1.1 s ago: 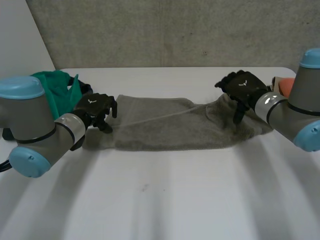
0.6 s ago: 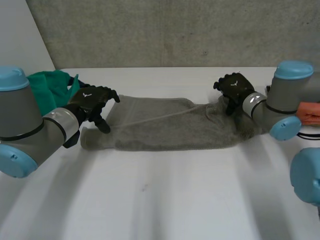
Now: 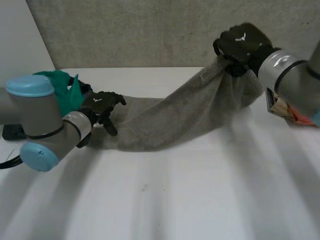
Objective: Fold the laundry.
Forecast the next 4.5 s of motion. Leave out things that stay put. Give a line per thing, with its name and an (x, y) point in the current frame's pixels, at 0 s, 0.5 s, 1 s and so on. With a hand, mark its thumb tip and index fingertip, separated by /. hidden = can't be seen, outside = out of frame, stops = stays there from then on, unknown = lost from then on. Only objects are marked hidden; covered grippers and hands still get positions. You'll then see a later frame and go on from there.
grey-brown towel: (180, 113) (187, 74) (183, 71) (175, 93) (176, 107) (178, 115) (181, 121) (183, 120) (170, 44) (176, 149)
left black-gloved robot hand: (114, 134)/(125, 104) (112, 88)/(118, 68) (94, 46)/(99, 34) (104, 102)/(107, 88) (104, 121)/(108, 107) (101, 135)/(105, 122) (87, 143)/(92, 129) (67, 120)/(75, 107) (46, 37)/(51, 29) (58, 181)/(68, 168)
right black-gloved robot hand: (228, 69)/(218, 54) (242, 23)/(233, 7) (262, 41)/(256, 34) (250, 104)/(243, 92) (254, 123)/(244, 109) (261, 134)/(250, 122) (281, 145)/(271, 133) (299, 124)/(289, 113) (301, 44)/(293, 34) (300, 182)/(283, 170)

